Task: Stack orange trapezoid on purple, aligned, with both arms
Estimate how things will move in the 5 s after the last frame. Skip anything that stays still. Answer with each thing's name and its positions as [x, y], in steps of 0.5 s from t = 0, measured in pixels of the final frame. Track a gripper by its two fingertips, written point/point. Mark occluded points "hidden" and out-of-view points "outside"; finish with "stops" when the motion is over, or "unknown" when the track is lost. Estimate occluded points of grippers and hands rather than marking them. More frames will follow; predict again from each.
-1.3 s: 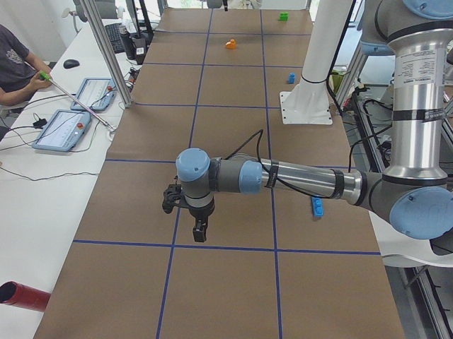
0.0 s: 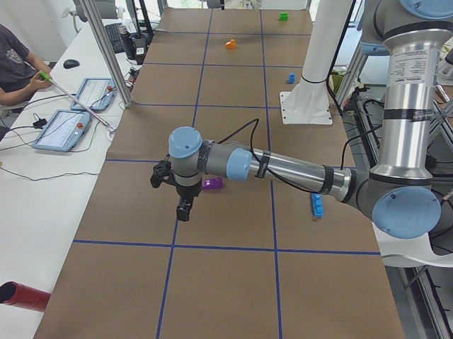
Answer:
purple trapezoid block: [212, 184] [212, 184] [212, 184] [212, 184] [212, 183] [212, 182] [206, 158] [201, 130] [203, 113] [206, 97] [208, 97]
robot's left gripper: [187, 220]/[196, 198] [189, 186]/[195, 166] [207, 175]/[208, 159] [211, 184]/[212, 169] [213, 190]/[214, 174] [215, 188]/[216, 179] [215, 173]/[216, 167] [203, 132]/[205, 127] [207, 103]/[211, 100] [207, 98]/[211, 95] [209, 104]/[213, 101]

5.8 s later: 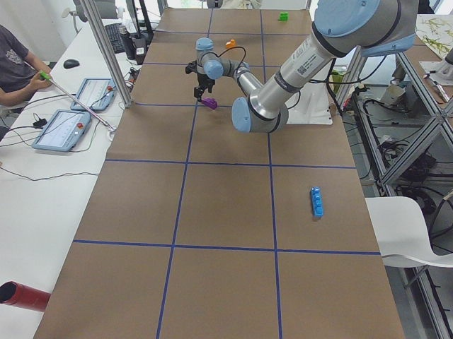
orange trapezoid block: [231, 45] [231, 45] [231, 45] [231, 45] [231, 45] [228, 44] [223, 43] [219, 42] [212, 56] [205, 75] [202, 85]
robot's left gripper: [201, 102]/[210, 95] [180, 93]/[190, 82] [171, 99]/[181, 87] [170, 104]/[180, 92] [171, 106]/[181, 94] [171, 106]/[182, 94] [171, 106]/[181, 94] [162, 124]/[173, 111] [153, 161]/[167, 148] [157, 185]/[171, 170] [161, 194]/[175, 178]
robot's right gripper: [217, 8]/[217, 5] [219, 22]/[220, 17] [225, 40]/[229, 34] [228, 47]/[231, 41] [229, 48]/[232, 42] [230, 49]/[233, 45] [230, 48]/[231, 46] [218, 45]/[220, 43] [205, 49]/[208, 47] [197, 73]/[200, 70] [200, 91]/[204, 88]

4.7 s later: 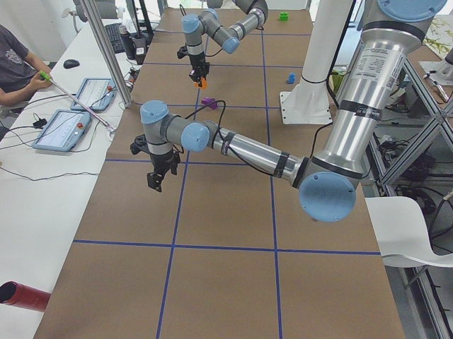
orange trapezoid block: [201, 83] [203, 87] [205, 91] [208, 95] [209, 95] [210, 95] stops
robot's right gripper: [198, 84]/[202, 81] [200, 93]/[204, 90] [202, 95]/[206, 92] [203, 97]/[208, 94] [204, 97]/[209, 94] [205, 97]/[210, 95] [206, 98]/[211, 95] stops

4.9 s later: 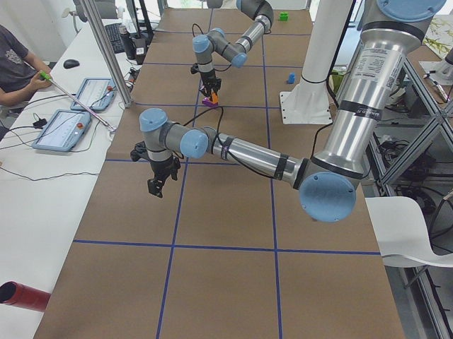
robot's left gripper: [160, 196]/[174, 181] [160, 196]/[174, 181] [160, 197]/[174, 181] [159, 196]/[173, 180] [158, 195]/[172, 179] [157, 204]/[170, 187] [166, 235]/[177, 213] [181, 248]/[191, 224] [185, 252]/[195, 228] stops
robot's right gripper: [209, 100]/[213, 97] [209, 100]/[214, 98] [209, 99]/[216, 95] [204, 90]/[216, 85] [199, 58]/[209, 55] [204, 37]/[206, 31] [213, 17]/[213, 11] [223, 13]/[224, 7] [225, 13]/[226, 9] [226, 10]/[228, 6] [226, 10]/[227, 4]

